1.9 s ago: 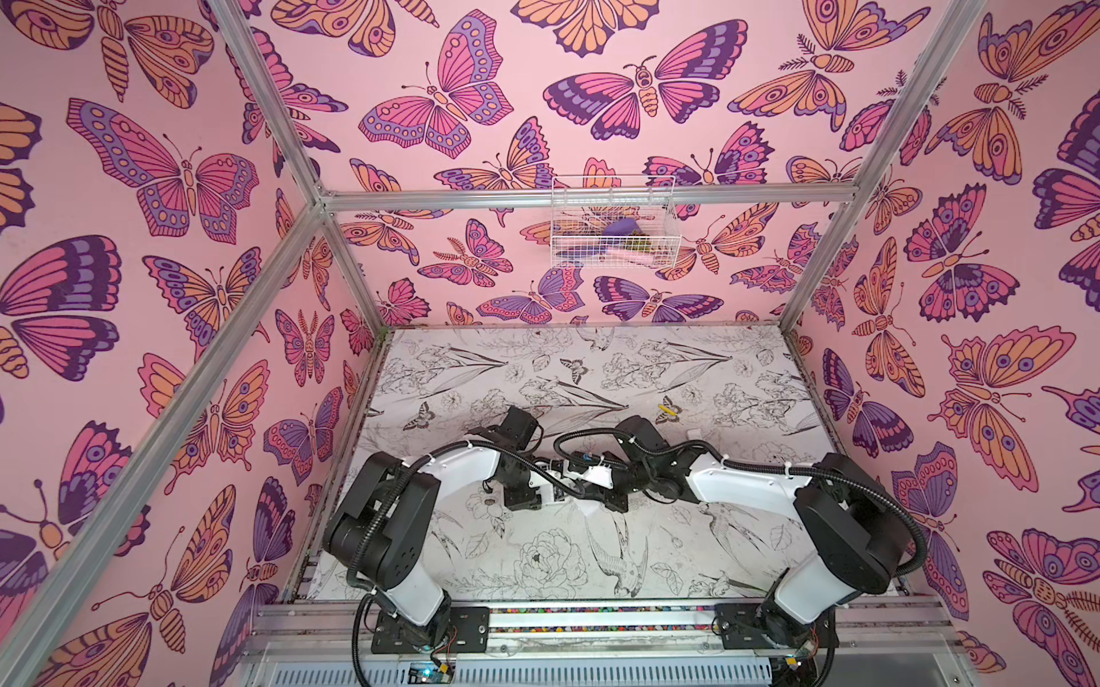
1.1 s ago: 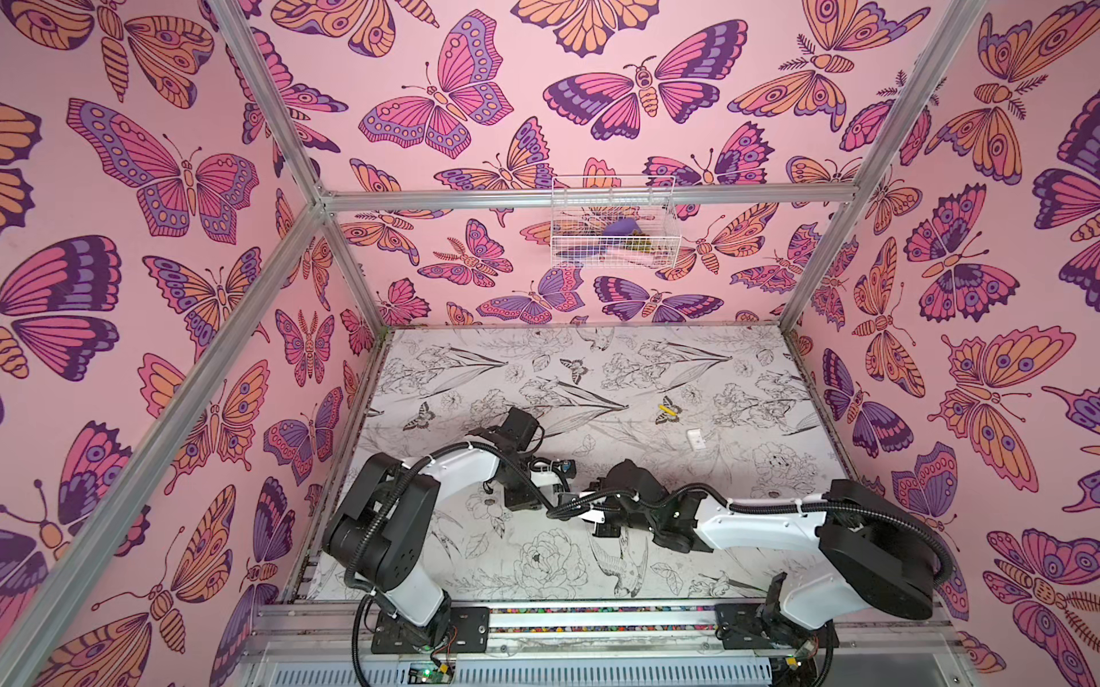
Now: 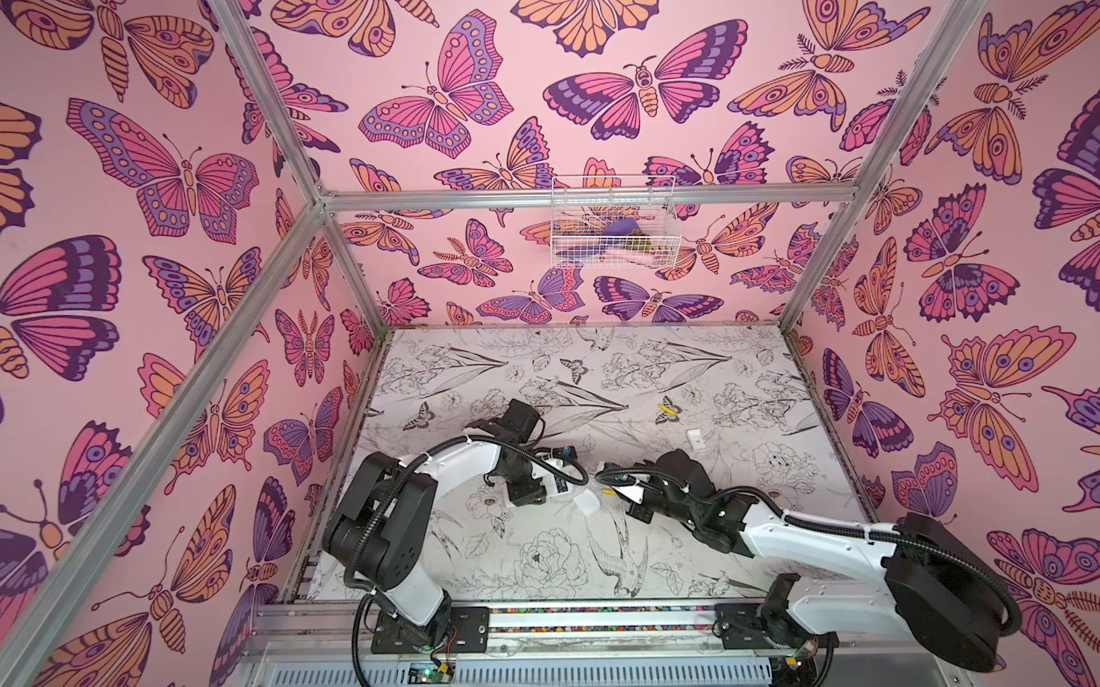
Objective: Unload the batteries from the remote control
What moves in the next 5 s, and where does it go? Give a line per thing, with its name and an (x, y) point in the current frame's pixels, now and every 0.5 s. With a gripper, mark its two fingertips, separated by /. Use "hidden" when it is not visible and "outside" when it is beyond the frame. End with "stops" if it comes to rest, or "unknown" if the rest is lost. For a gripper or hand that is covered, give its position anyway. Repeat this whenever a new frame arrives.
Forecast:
white remote control: (564, 481) (575, 461) (586, 468) (585, 460) (583, 450) (575, 438) (549, 458) (531, 484) stops
robot's left gripper: (537, 478)/(542, 501) (568, 465)/(583, 470) (584, 475)/(597, 468) (586, 467)/(595, 452) (591, 463)/(597, 445) (580, 447)/(587, 430) (532, 464)/(551, 458) (521, 480)/(543, 477) (518, 487)/(540, 484) (520, 485)/(550, 481) (510, 457)/(543, 457)
robot's right gripper: (606, 483)/(608, 476) (626, 468)/(629, 462) (628, 480)/(632, 474) (607, 451)/(611, 445) (620, 447)/(623, 441) (630, 436)/(634, 431) (628, 447)/(633, 443) (600, 466)/(604, 462) (596, 470)/(601, 467) (600, 470)/(606, 467) (592, 462)/(598, 460)

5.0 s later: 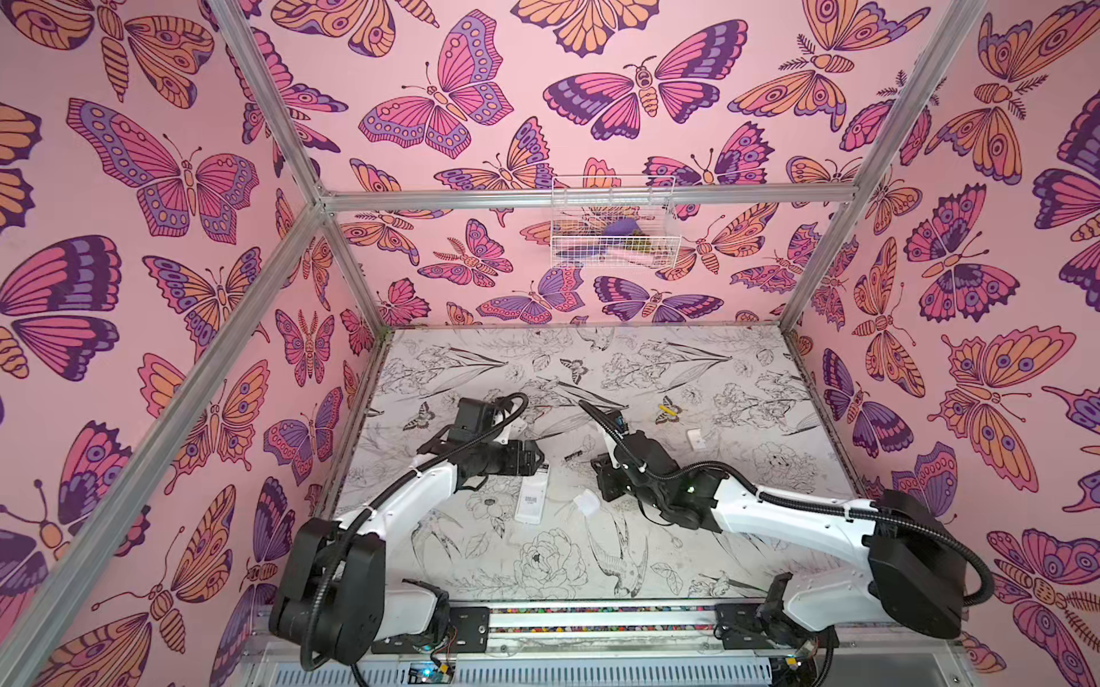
thin clear-handled screwdriver: hidden hidden hidden hidden hidden hidden hidden (533, 467) (555, 464) (584, 465) (596, 465)
robot's left gripper: (510, 457)/(543, 457) (491, 415)/(526, 425) (484, 417)/(518, 428) (487, 421)/(520, 434) (487, 422)/(521, 435) (489, 422)/(523, 435) (493, 425)/(524, 442) (504, 438)/(529, 466) (513, 463)/(512, 508) (507, 469)/(497, 511) (503, 481)/(495, 513)
robot's right gripper: (592, 462)/(598, 460) (598, 451)/(604, 449) (583, 456)/(589, 454) (579, 456)/(585, 454) (568, 454)/(573, 452) (556, 460)/(561, 459) (532, 465)/(536, 463) (532, 467)/(537, 465) (554, 463)/(558, 461) (595, 461)/(599, 460) (598, 465)/(603, 464)

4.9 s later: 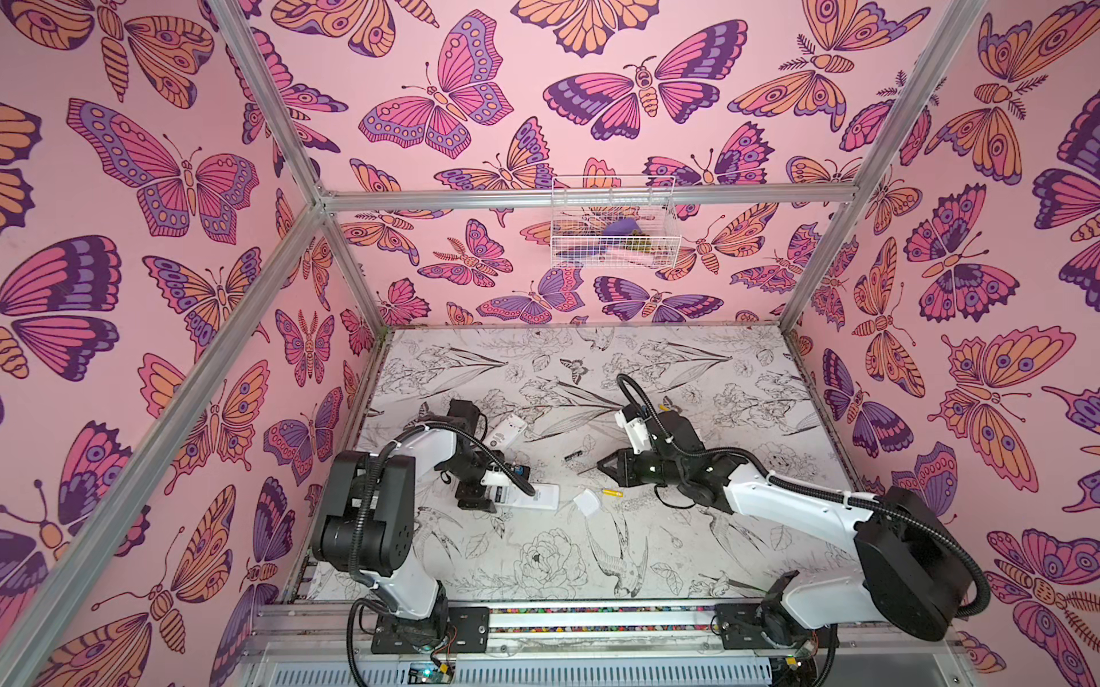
white remote control: (526, 495) (529, 493) (543, 481) (553, 472) stops
thin clear-handled screwdriver: (598, 465) (589, 465) (566, 455) hidden hidden hidden hidden hidden hidden hidden hidden
robot's left gripper: (502, 478)/(494, 512) (506, 483)/(504, 507) (518, 475)/(520, 498) (529, 463)/(536, 489) stops
robot's right gripper: (598, 465)/(603, 465) (588, 464)/(593, 465) (564, 454)/(568, 456) (563, 453)/(567, 455) (558, 455)/(562, 458) stops

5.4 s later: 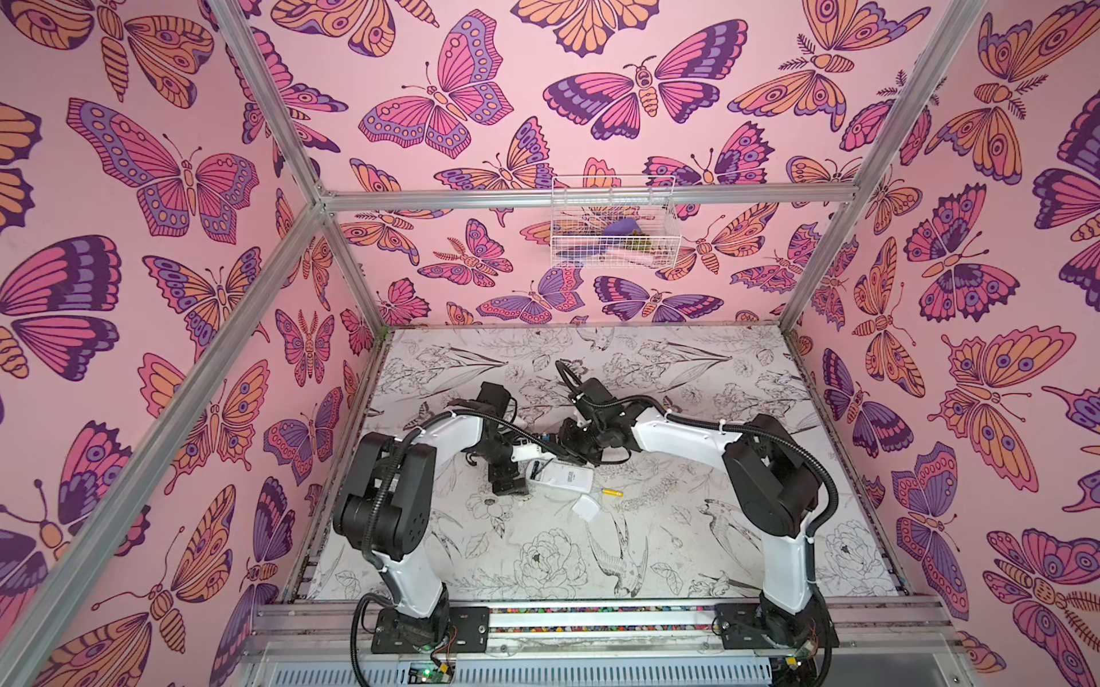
thin clear-handled screwdriver: hidden hidden hidden hidden (552, 440) (579, 429) (609, 421) (626, 423) (634, 427) (637, 439) (639, 450)
robot's left gripper: (526, 458)/(527, 495) (537, 457)/(533, 489) (538, 459)/(535, 488) (536, 450)/(538, 484) (522, 443)/(540, 473) (513, 443)/(529, 465) (519, 458)/(529, 471) (520, 461)/(525, 467) (520, 462)/(523, 466) (537, 430)/(540, 434) (554, 429)/(557, 435)
robot's right gripper: (551, 454)/(556, 457) (555, 452)/(559, 456) (555, 449)/(559, 453) (552, 443)/(556, 447) (546, 437)/(550, 440) (569, 429)/(572, 432) (616, 416)/(619, 418) (627, 418)/(631, 421) (638, 417)/(642, 420) (645, 425)/(649, 428) (641, 447)/(644, 451)

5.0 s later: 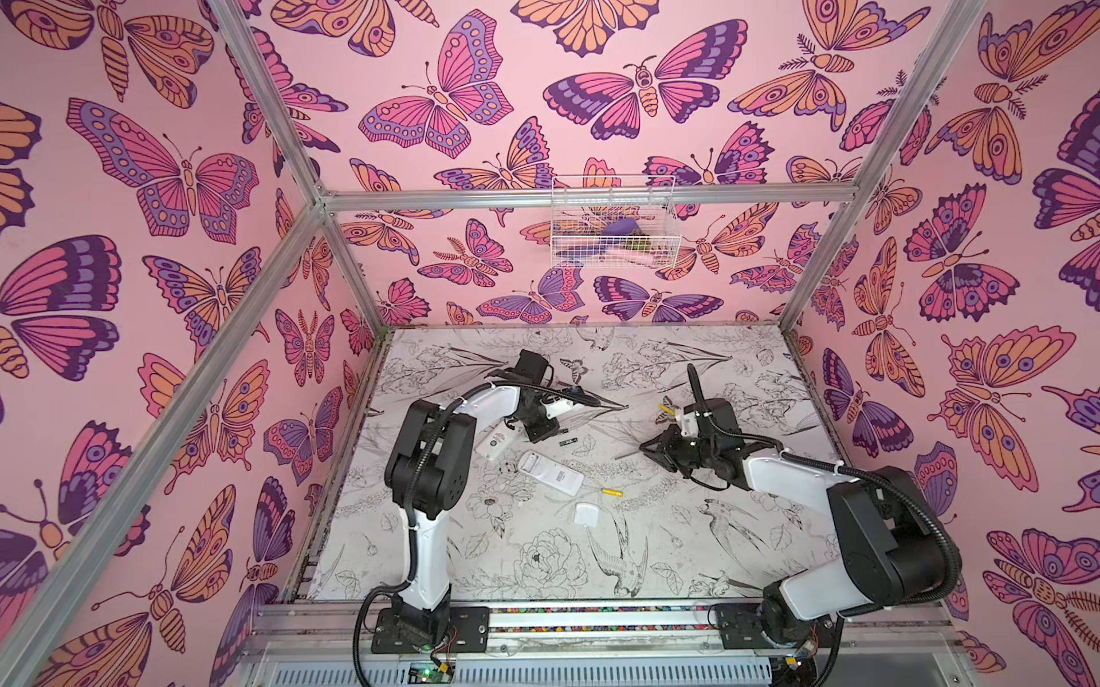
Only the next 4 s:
thin clear-handled screwdriver: (639, 450) (638, 459) (638, 465) (619, 459) stops
robot's left gripper: (554, 429)/(557, 435) (557, 430)/(561, 441) (530, 391)/(554, 423) (471, 401)/(508, 417) (466, 403)/(504, 416) (465, 400)/(503, 411) (457, 413)/(496, 421) (445, 421)/(486, 425) (438, 423)/(479, 424)
robot's right gripper: (641, 447)/(644, 451) (639, 457)/(642, 461) (638, 462)/(645, 471) (647, 448)/(660, 464) (666, 425)/(698, 442) (707, 421)/(752, 423) (733, 420)/(777, 426) (722, 419)/(762, 425) (718, 415)/(758, 420)

